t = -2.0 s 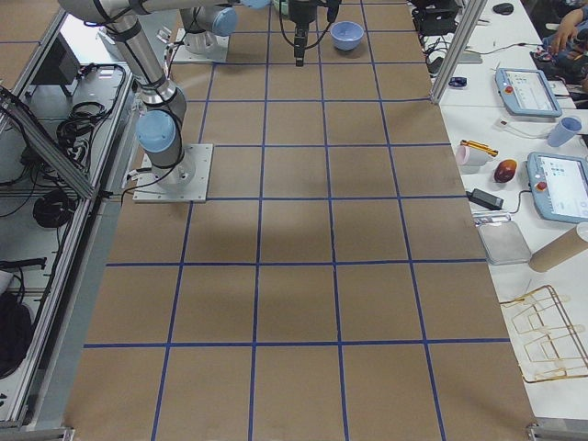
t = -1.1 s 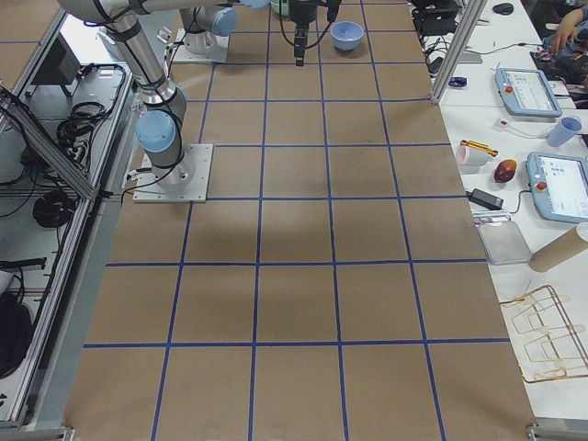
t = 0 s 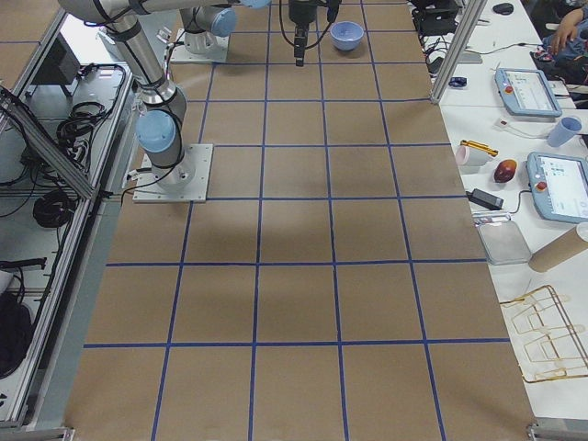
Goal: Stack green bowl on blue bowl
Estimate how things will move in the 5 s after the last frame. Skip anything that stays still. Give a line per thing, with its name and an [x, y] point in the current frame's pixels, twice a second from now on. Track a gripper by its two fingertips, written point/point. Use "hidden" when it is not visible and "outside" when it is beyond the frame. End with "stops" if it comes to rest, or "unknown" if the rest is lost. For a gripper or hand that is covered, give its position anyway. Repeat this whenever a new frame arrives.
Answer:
green bowl: hidden hidden hidden hidden [351, 5] [351, 8] [350, 11] [349, 15] [349, 18] [348, 25] [347, 30]
right gripper: outside outside outside outside [344, 2]/[339, 3] [344, 6]/[339, 7] [343, 10]/[339, 11] [343, 13]/[338, 14] [342, 16]/[337, 17] [344, 17]/[334, 19] [345, 17]/[332, 20]

